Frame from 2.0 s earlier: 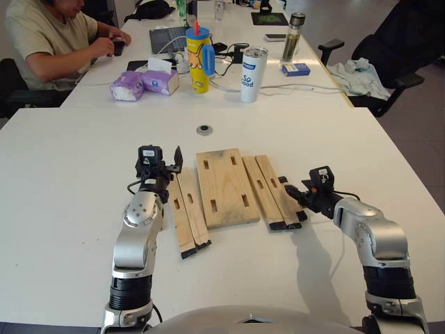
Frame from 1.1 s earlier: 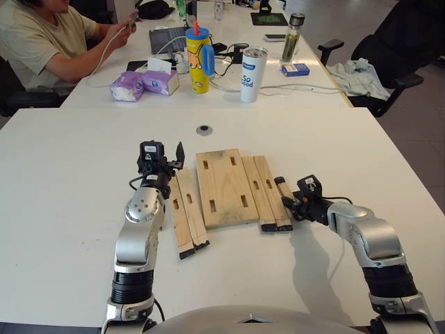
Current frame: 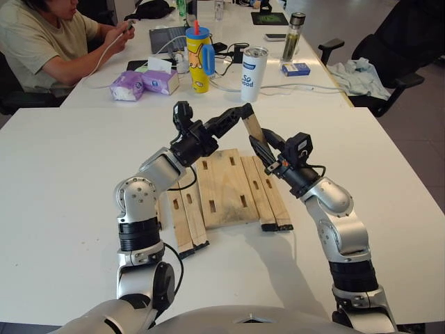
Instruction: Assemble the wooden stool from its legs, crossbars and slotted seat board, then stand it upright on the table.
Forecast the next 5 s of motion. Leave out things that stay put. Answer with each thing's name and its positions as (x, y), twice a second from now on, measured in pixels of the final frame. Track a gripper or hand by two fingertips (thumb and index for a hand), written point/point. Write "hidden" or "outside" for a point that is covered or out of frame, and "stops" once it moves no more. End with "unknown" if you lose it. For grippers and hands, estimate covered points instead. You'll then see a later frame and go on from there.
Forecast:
short wooden crossbar: (257, 134) (252, 138) (247, 137) (237, 140) (208, 159) (178, 179) (170, 186) (167, 178) (163, 182) stops
slotted wooden leg: (191, 207) (191, 207) (191, 207) (191, 207) (191, 207) (191, 207) (190, 207) (186, 209) (186, 209) (180, 207) (175, 206)
slotted wooden leg: (178, 213) (178, 213) (178, 213) (178, 213) (178, 213) (177, 214) (177, 214) (173, 216) (173, 216) (168, 217) (162, 218)
left gripper: (233, 110)/(245, 108) (242, 108)/(247, 109) (233, 107)/(239, 110) (220, 111)/(226, 115) (189, 136)/(195, 140) (157, 161)/(165, 164) (148, 168)/(156, 171) (145, 159)/(153, 161) (142, 162)/(149, 165) (146, 159)/(153, 161) (150, 156)/(157, 158)
right gripper: (249, 136)/(261, 128) (244, 140)/(256, 132) (241, 144)/(254, 135) (242, 149)/(255, 138) (253, 156)/(266, 146) (265, 162)/(277, 155) (266, 163)/(277, 156) (264, 166)/(275, 159) (264, 169)/(275, 162) (262, 171)/(273, 164) (259, 173)/(271, 166)

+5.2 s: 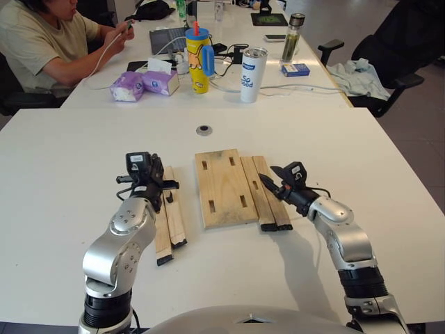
short wooden crossbar: (162, 180) (161, 186) (156, 201) (158, 165) (160, 170) hidden hidden (156, 321) (141, 273) (163, 215) (186, 156)
slotted wooden leg: (172, 205) (169, 214) (164, 243) (165, 243) (165, 243) (165, 243) (165, 243) (165, 243) (162, 211) (159, 202) (155, 193)
slotted wooden leg: (160, 219) (155, 222) (147, 225) (147, 225) (147, 225) (147, 225) (147, 225) (147, 225) (145, 219) (140, 208) (136, 198)
short wooden crossbar: hidden (144, 211) hidden hidden (133, 215) (133, 215) (133, 215) (133, 215) (132, 215) (127, 214) (122, 212)
left gripper: (152, 154)/(159, 157) (155, 160)/(162, 162) (149, 170)/(156, 173) (152, 131)/(160, 134) (159, 138)/(167, 143) (158, 226)/(165, 229) (154, 333)/(161, 333) (186, 301)/(190, 308) (172, 252)/(176, 260) (182, 188)/(187, 195) (192, 124)/(198, 129)
right gripper: (259, 173)/(270, 166) (258, 176)/(269, 170) (253, 178)/(265, 170) (233, 186)/(243, 177) (188, 225)/(195, 211) (197, 225)/(203, 212) (218, 215)/(227, 205) (224, 203)/(231, 194) (225, 202)/(232, 193) (210, 206)/(217, 196) (195, 211)/(201, 198)

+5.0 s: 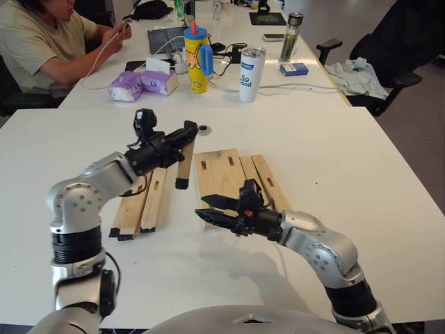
short wooden crossbar: (186, 156) (186, 152) (194, 148) (169, 158) (143, 168) (144, 172) (145, 175) (146, 176) (147, 173) stops
left gripper: (192, 124)/(198, 129) (189, 121)/(194, 126) (185, 121)/(191, 127) (156, 134)/(163, 140) (129, 148)/(137, 153) (132, 152)/(140, 157) (134, 156)/(142, 161) (134, 155)/(145, 159) (129, 148)/(147, 149) (120, 83)/(139, 82) (127, 107)/(146, 107)
right gripper: (195, 211)/(201, 198) (168, 193)/(176, 183) (183, 173)/(193, 166) (224, 158)/(235, 154) (259, 148)/(271, 147) (256, 151)/(268, 149) (253, 153)/(265, 151) (250, 154)/(263, 152) (248, 152)/(260, 150) (243, 146)/(254, 143) (239, 147)/(251, 144)

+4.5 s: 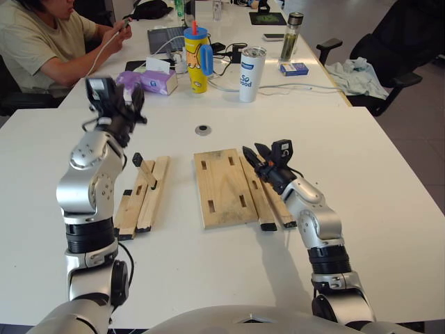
short wooden crossbar: (145, 171) (147, 171) (148, 171) (148, 171) (148, 171) (148, 171) (149, 172) (152, 172) (163, 142) (177, 104) (214, 102)
slotted wooden leg: (153, 193) (154, 193) (155, 193) (155, 193) (155, 193) (156, 193) (156, 193) (159, 192) (175, 164) (195, 129) (238, 131)
left gripper: (120, 83)/(139, 82) (127, 107)/(146, 107) (133, 123)/(151, 123) (135, 127)/(152, 127) (137, 134)/(154, 135) (140, 144)/(158, 145) (146, 154)/(156, 156) (147, 155)/(154, 159) (154, 122)/(161, 128) (161, 81)/(171, 88) (195, 72)/(205, 81)
right gripper: (243, 146)/(254, 143) (239, 147)/(251, 144) (237, 148)/(249, 145) (237, 148)/(249, 145) (236, 150)/(248, 146) (235, 152)/(247, 149) (235, 154)/(246, 150) (237, 152)/(248, 147) (247, 140)/(255, 139) (260, 126)/(263, 130) (266, 113)/(261, 122)

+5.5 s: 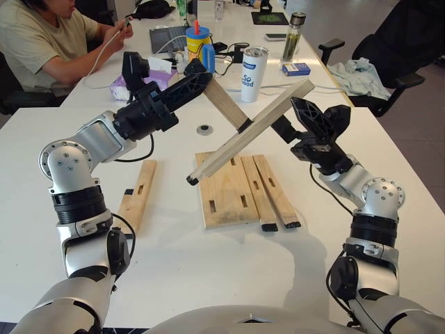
short wooden crossbar: (222, 99) (229, 104) (228, 99) (254, 91) (273, 94) (249, 126) (234, 149) (221, 163) (213, 171) stops
slotted wooden leg: (251, 132) (257, 138) (255, 137) (282, 128) (304, 120) (284, 140) (270, 158) (256, 167) (250, 168) (249, 167) (247, 166)
slotted wooden seat board: (225, 187) (225, 187) (225, 187) (225, 187) (225, 185) (218, 185) (213, 187) (213, 187) (215, 187) (213, 184) (212, 182)
smartphone with white cable: (128, 23) (128, 23) (128, 23) (128, 23) (128, 23) (128, 23) (128, 23) (129, 23) (131, 25) (130, 29) (129, 33)
left gripper: (202, 67)/(212, 75) (210, 70)/(220, 78) (194, 47)/(203, 55) (151, 49)/(165, 52) (208, 174)/(217, 192) (212, 200)/(215, 224) (205, 202)/(204, 226) (204, 202)/(203, 226) (206, 202)/(206, 225) (206, 199)/(208, 221) (206, 195)/(210, 217)
right gripper: (291, 97)/(271, 119) (284, 105)/(272, 110) (283, 107)/(271, 112) (308, 100)/(298, 105) (323, 99)/(317, 98) (293, 122)/(291, 116) (274, 142)/(272, 134) (258, 155)/(256, 144) (250, 165)/(249, 149) (259, 173)/(266, 159) (269, 182)/(282, 169)
hand on the left: (125, 24)/(130, 22) (125, 24)/(130, 22) (125, 24)/(130, 22) outside (126, 23)/(131, 22) (124, 23)/(129, 22) (124, 23)/(129, 22) (125, 23)/(130, 22) (128, 26)/(133, 24) (127, 30)/(132, 28) (126, 33)/(131, 32)
hand on the right: (127, 22)/(133, 26) (127, 22)/(133, 26) (127, 22)/(133, 26) outside (127, 21)/(133, 26) (126, 21)/(132, 26) (125, 21)/(132, 26) (127, 21)/(133, 27) (129, 24)/(135, 29) (128, 27)/(134, 33) (127, 31)/(133, 37)

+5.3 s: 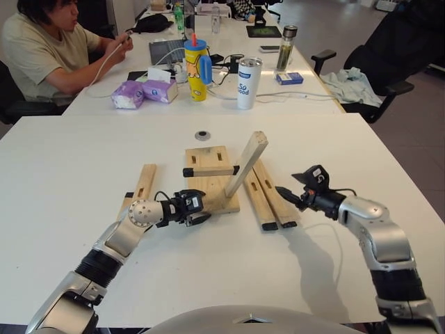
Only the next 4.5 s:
slotted wooden leg: (256, 193) (255, 192) (254, 190) (254, 175) (257, 103) (250, 81) (229, 137) (202, 174) (164, 184) (127, 173)
smartphone with white cable: (129, 35) (129, 35) (129, 35) (129, 33) (129, 27) (129, 23) stops
left gripper: (206, 193)/(211, 215) (206, 193)/(211, 215) (205, 193)/(211, 215) (206, 192)/(211, 215) (208, 186)/(211, 215) (209, 173)/(209, 201) (208, 148)/(205, 166) (191, 140)/(187, 150) (152, 155)/(151, 162) (112, 148)/(115, 152)
right gripper: (275, 187)/(291, 175) (267, 193)/(282, 183) (258, 199)/(272, 192) (253, 194)/(267, 189) (265, 146)/(280, 140) (269, 137)/(283, 129) (263, 188)/(272, 172) (252, 218)/(258, 199) (234, 216)/(240, 201) (208, 206)/(219, 198)
hand on the left: (126, 35)/(130, 34) (126, 35)/(130, 34) (126, 35)/(131, 34) (127, 34)/(131, 33) (127, 28)/(131, 26) (126, 24)/(131, 22) stops
hand on the right: (127, 33)/(133, 39) (127, 33)/(133, 39) (127, 33)/(133, 39) (127, 32)/(134, 38) (128, 26)/(134, 31) (128, 22)/(134, 26) stops

